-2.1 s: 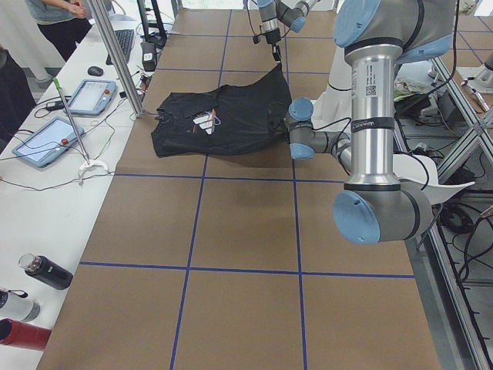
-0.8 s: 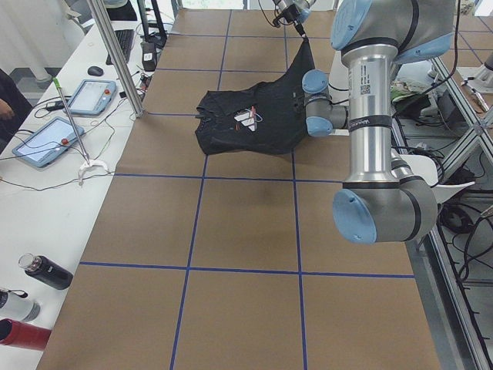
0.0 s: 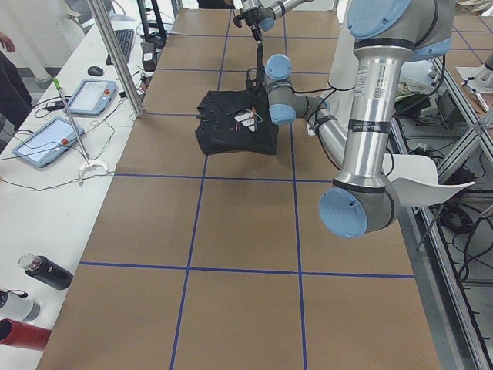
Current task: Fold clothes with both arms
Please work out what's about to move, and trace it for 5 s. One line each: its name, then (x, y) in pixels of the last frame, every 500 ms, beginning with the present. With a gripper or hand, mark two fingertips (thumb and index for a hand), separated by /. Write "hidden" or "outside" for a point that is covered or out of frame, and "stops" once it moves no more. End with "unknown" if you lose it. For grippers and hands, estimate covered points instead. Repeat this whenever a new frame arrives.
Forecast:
black t-shirt: (240, 119) (237, 120) (234, 120) (231, 120) (230, 121) (230, 121) (229, 124) stops
hand on the left: (7, 45)/(12, 51) (14, 63)/(20, 68) (21, 80)/(27, 85) (27, 98)/(34, 102) (28, 100)/(35, 104) (29, 100)/(35, 104) (26, 102)/(31, 106) (22, 99)/(27, 104) (18, 95)/(22, 101) (17, 93)/(20, 98) (17, 91)/(21, 96)
hand on the right: outside outside outside outside outside outside (48, 65)/(52, 71) (53, 64)/(56, 69) (59, 63)/(60, 67) (58, 60)/(59, 64) (53, 57)/(56, 61)
robot's left gripper: (270, 105)/(270, 103) (233, 118)/(233, 116) (215, 127)/(214, 126) (208, 146)/(208, 145) (206, 154)/(206, 153) (205, 149)/(205, 148) (204, 148)/(203, 141) (202, 151)/(199, 134) (203, 142)/(201, 124) (206, 130)/(204, 111) (209, 124)/(207, 105)
robot's right gripper: (263, 50)/(263, 50) (239, 57)/(239, 57) (225, 63)/(225, 63) (220, 66)/(220, 66) (218, 68)/(219, 68) (217, 68)/(217, 68) (216, 68)/(216, 68) (211, 67)/(218, 67) (222, 73)/(230, 73) (242, 88)/(249, 87) (251, 90)/(258, 87)

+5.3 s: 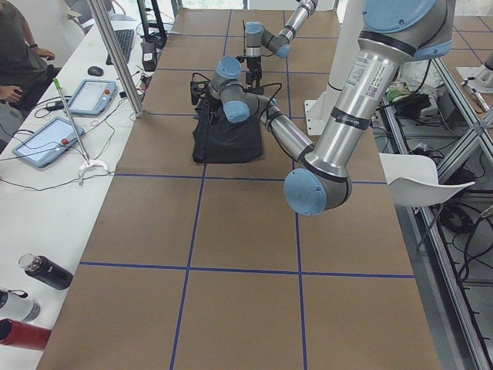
black t-shirt: (229, 126) (229, 126) (229, 126) (229, 126) (237, 123) (249, 120) (259, 118) (266, 117) stops
hand on the left: (18, 89)/(22, 95) outside outside outside outside outside (65, 50)/(69, 54) (88, 54)/(92, 57) (99, 57)/(104, 59) stops
hand on the right: (50, 55)/(54, 59) outside outside outside outside outside (88, 40)/(93, 41) (96, 49)/(101, 50) (100, 53)/(105, 55) stops
robot's left gripper: (209, 123)/(208, 104) (210, 122)/(208, 103) (210, 122)/(208, 104) (210, 123)/(208, 104) (210, 123)/(208, 104) (210, 124)/(208, 105) (210, 127)/(208, 108) (212, 130)/(210, 113) (223, 134)/(220, 117) (248, 143)/(243, 126) (261, 151)/(256, 134)
robot's right gripper: (252, 92)/(258, 88) (251, 92)/(258, 88) (253, 93)/(259, 89) (256, 93)/(259, 91) (263, 86)/(264, 86) (286, 80)/(286, 80) (315, 81)/(315, 81) (312, 81)/(313, 80) (288, 75)/(292, 73) (270, 69)/(276, 68) (266, 68)/(272, 68)

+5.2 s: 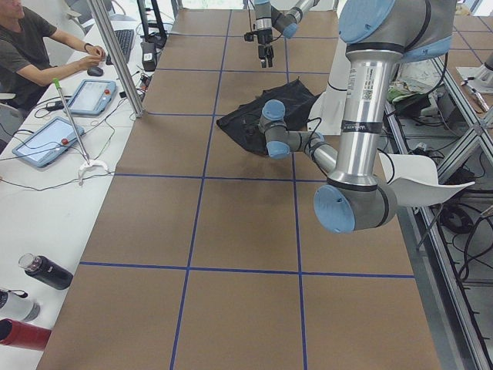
black t-shirt: (270, 117) (270, 117) (270, 117) (270, 117) (270, 117) (268, 116) (264, 115) (261, 114) (249, 116) (237, 118) (228, 120)
robot's left gripper: (264, 151)/(259, 135) (268, 153)/(263, 136) (268, 155)/(263, 138) (268, 154)/(263, 140) (267, 154)/(263, 141) (265, 148)/(265, 145) (260, 143)/(260, 142) (240, 135)/(240, 135) (211, 132)/(211, 131) (187, 127)/(187, 126) (179, 132)/(179, 131)
robot's right gripper: (266, 68)/(271, 68) (265, 68)/(270, 67) (264, 67)/(270, 67) (264, 67)/(270, 66) (263, 66)/(269, 66) (263, 66)/(269, 65) (262, 65)/(269, 65) (261, 65)/(267, 64) (259, 64)/(266, 64) stops

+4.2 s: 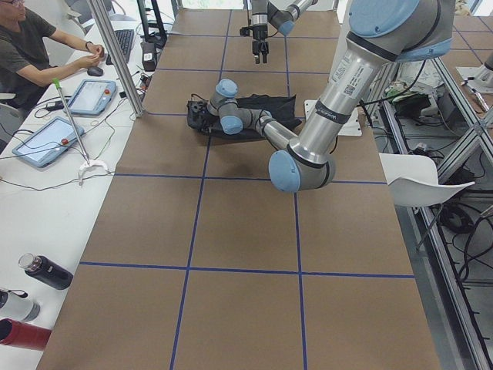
black t-shirt: (243, 117) (234, 119) (225, 121) stops
robot's left gripper: (201, 130)/(201, 130) (184, 127)/(184, 127) (177, 133)/(177, 132) (172, 133)/(171, 127) (162, 132)/(160, 114) (174, 130)/(175, 110) (186, 131)/(187, 111) (188, 134)/(189, 114) stops
robot's right gripper: (259, 64)/(266, 64) (258, 63)/(264, 63) (256, 63)/(263, 63) (255, 62)/(262, 62) (250, 62)/(255, 62) (248, 74)/(250, 70) (257, 96)/(254, 88) (261, 110)/(257, 99) (263, 111)/(260, 100) (261, 104)/(260, 101) (257, 96)/(257, 95)

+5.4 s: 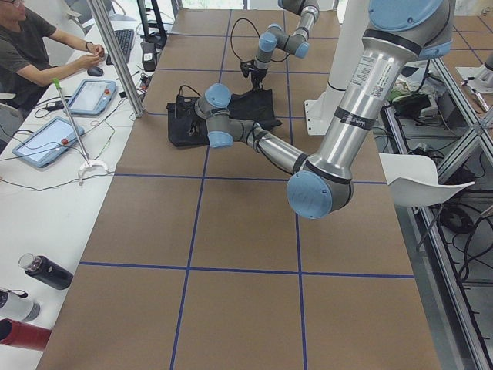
robot's left gripper: (190, 132)/(191, 112) (190, 132)/(191, 112) (189, 137)/(190, 118) (189, 140)/(189, 120) stops
robot's right gripper: (255, 93)/(254, 92) (252, 92)/(250, 86) (253, 95)/(248, 83) (251, 97)/(246, 86) (242, 91)/(238, 80) (235, 84)/(231, 73) (233, 87)/(228, 76) (238, 95)/(232, 84) (240, 99)/(234, 87) stops

